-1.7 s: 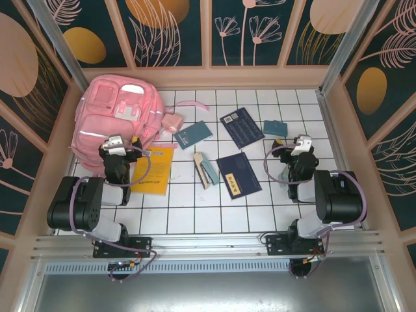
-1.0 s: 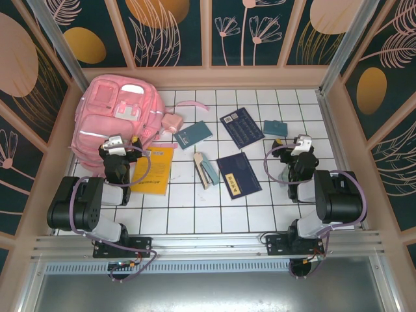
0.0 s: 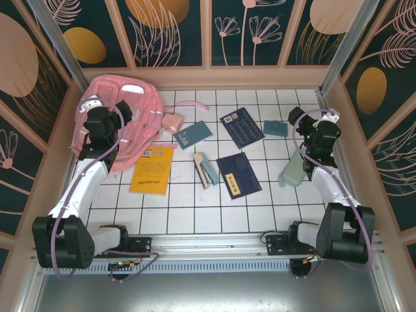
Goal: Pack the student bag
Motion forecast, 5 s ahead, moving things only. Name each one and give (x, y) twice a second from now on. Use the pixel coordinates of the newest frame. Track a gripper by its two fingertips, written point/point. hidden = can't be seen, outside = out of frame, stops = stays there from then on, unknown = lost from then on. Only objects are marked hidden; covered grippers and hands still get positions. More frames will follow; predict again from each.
pink backpack: (117, 123) (117, 123) (117, 123) (117, 123) (127, 121) (164, 115) (172, 115) (172, 113) (169, 111) stops
yellow book: (152, 170) (152, 170) (152, 170) (152, 170) (156, 171) (170, 177) stops
small pink box: (172, 122) (172, 122) (172, 122) (172, 122) (181, 125) (215, 137) (222, 142) (225, 144) stops
teal notebook: (193, 135) (193, 135) (193, 135) (193, 135) (199, 139) (224, 156) (227, 162) stops
navy book with barcode: (242, 127) (242, 127) (242, 127) (242, 127) (242, 127) (244, 128) (249, 129) stops
navy notebook with yellow label: (239, 175) (239, 175) (239, 175) (239, 175) (240, 177) (245, 184) (249, 190) stops
teal and cream stapler: (205, 170) (205, 170) (205, 170) (205, 170) (208, 173) (217, 187) (220, 193) stops
robot's left gripper: (97, 116)/(119, 104) (117, 131)/(136, 121) (146, 108)/(157, 104) (153, 107)/(162, 105) (165, 109)/(165, 109) (215, 123)/(216, 123) (195, 113)/(202, 112) (170, 152)/(174, 151) (161, 146)/(168, 144) (172, 147)/(180, 145) (182, 150)/(188, 150)
robot's right gripper: (298, 108)/(315, 120) (271, 113)/(287, 123) (239, 123)/(257, 130) (237, 125)/(256, 131) (238, 125)/(257, 132) (240, 123)/(259, 130) (234, 128)/(252, 134) (214, 126)/(227, 129) (199, 136)/(208, 141) (192, 139)/(199, 144) (192, 138)/(197, 141)

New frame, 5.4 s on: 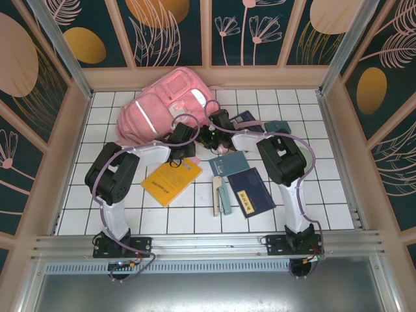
pink backpack: (167, 110) (167, 110) (167, 109) (168, 109) (170, 108) (170, 108) (170, 108) (170, 108) (170, 108) (171, 108) (179, 110)
robot's left gripper: (183, 149)/(190, 148) (187, 148)/(188, 148) (183, 145)/(183, 145) (169, 142)/(171, 142) (188, 145)/(192, 144) (189, 147)/(196, 146) (189, 147)/(192, 146) (188, 148)/(193, 147) (188, 148)/(188, 148) (167, 148)/(167, 148) (147, 152)/(148, 152)
robot's right gripper: (193, 138)/(197, 141) (194, 137)/(197, 140) (197, 138)/(197, 138) (200, 136)/(200, 136) (198, 134)/(199, 134) (198, 134)/(198, 134) (199, 134)/(199, 134) (198, 134)/(199, 134) (198, 133)/(199, 134) (200, 130)/(200, 130) (207, 119)/(207, 119)

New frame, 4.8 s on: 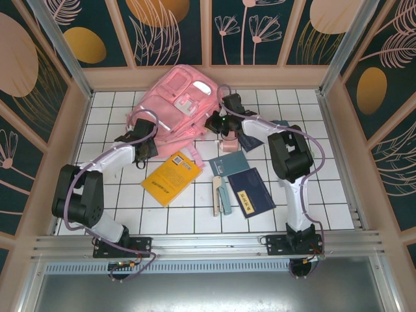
pink backpack: (176, 110) (185, 109) (188, 111) (190, 111) (191, 111) (191, 112) (190, 114) stops
robot's left gripper: (145, 153)/(145, 153) (169, 150)/(170, 150) (185, 150)/(186, 150) (186, 150)/(186, 150) (167, 152)/(168, 152) (165, 147)/(165, 147) (195, 149)/(195, 149) (213, 155)/(214, 155) (213, 158)/(213, 158) (208, 158)/(208, 158) (208, 158)/(209, 158)
robot's right gripper: (206, 126)/(206, 126) (213, 105)/(219, 109) (211, 113)/(225, 122) (200, 136)/(206, 141) (208, 133)/(208, 134) (211, 125)/(212, 125) (221, 112)/(221, 112) (242, 109)/(252, 116) (219, 135)/(229, 143) (215, 136)/(224, 143) (214, 145)/(221, 151)

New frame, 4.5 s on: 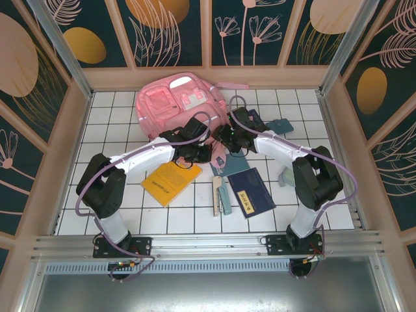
pink backpack: (185, 115) (187, 115) (189, 115) (190, 113) (192, 111) (174, 113) (161, 116) (163, 118) (168, 119) stops
robot's left gripper: (208, 158)/(208, 158) (208, 158)/(209, 158) (195, 157)/(196, 157) (163, 147)/(163, 147) (157, 135)/(157, 135) (142, 141)/(142, 141) (138, 156)/(138, 156) (130, 156)/(141, 151) (149, 144)/(161, 140) (146, 163)/(158, 159) (148, 172)/(159, 168)
robot's right gripper: (215, 137)/(224, 143) (214, 144)/(222, 151) (222, 144)/(222, 144) (228, 135)/(229, 135) (227, 134)/(227, 135) (218, 125)/(219, 125) (210, 124)/(211, 124) (218, 117)/(226, 121) (225, 108)/(237, 113) (204, 146)/(212, 147) (190, 172)/(197, 173)

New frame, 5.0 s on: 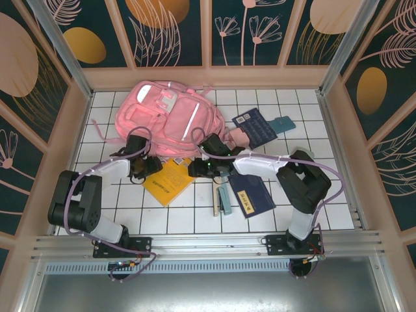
yellow book: (172, 179) (175, 180) (179, 181) (180, 182) (181, 181) (182, 177) (182, 163) (190, 124) (198, 114) (205, 110) (221, 111)
robot's left gripper: (148, 172)/(159, 168) (157, 185)/(165, 179) (160, 192)/(168, 185) (161, 192)/(169, 186) (165, 191)/(171, 186) (175, 188)/(177, 186) (175, 171)/(177, 169) (184, 133)/(185, 131) (191, 122)/(192, 121) (197, 119)/(197, 118) (195, 113)/(200, 110)
robot's right gripper: (190, 173)/(197, 173) (196, 177)/(203, 178) (192, 174)/(201, 175) (191, 180)/(201, 181) (194, 179)/(201, 180) (194, 178)/(199, 179) (197, 160)/(208, 162) (213, 129)/(221, 137) (214, 120)/(218, 130) (218, 116)/(217, 118) (233, 115)/(233, 116)

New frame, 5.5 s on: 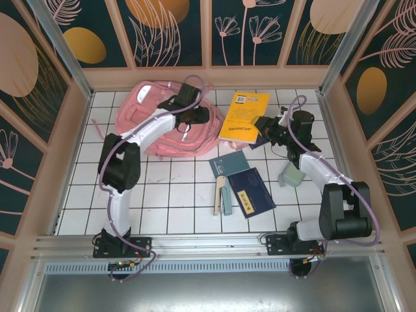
pink backpack: (170, 120) (170, 120) (168, 119) (165, 118) (163, 117) (165, 115) (167, 114) (168, 115) (166, 116) (157, 119) (154, 120)
yellow book: (244, 118) (246, 119) (243, 122) (234, 124) (213, 119) (185, 114) hidden hidden hidden hidden hidden
robot's left gripper: (196, 117)/(205, 116) (195, 126)/(205, 129) (196, 126)/(197, 126) (187, 107)/(187, 107) (172, 94)/(173, 94) (178, 87)/(178, 87) (181, 88)/(182, 87) (183, 87)/(184, 87) (180, 90)/(181, 89) (166, 99)/(167, 99) (165, 99)/(166, 99)
robot's right gripper: (253, 122)/(254, 123) (255, 123)/(256, 124) (253, 125)/(254, 126) (247, 125)/(248, 127) (225, 123)/(225, 125) (195, 116)/(196, 118) (170, 116)/(171, 117) (161, 113)/(162, 116) (170, 114)/(175, 121) (194, 108)/(200, 115) (194, 111)/(197, 115)

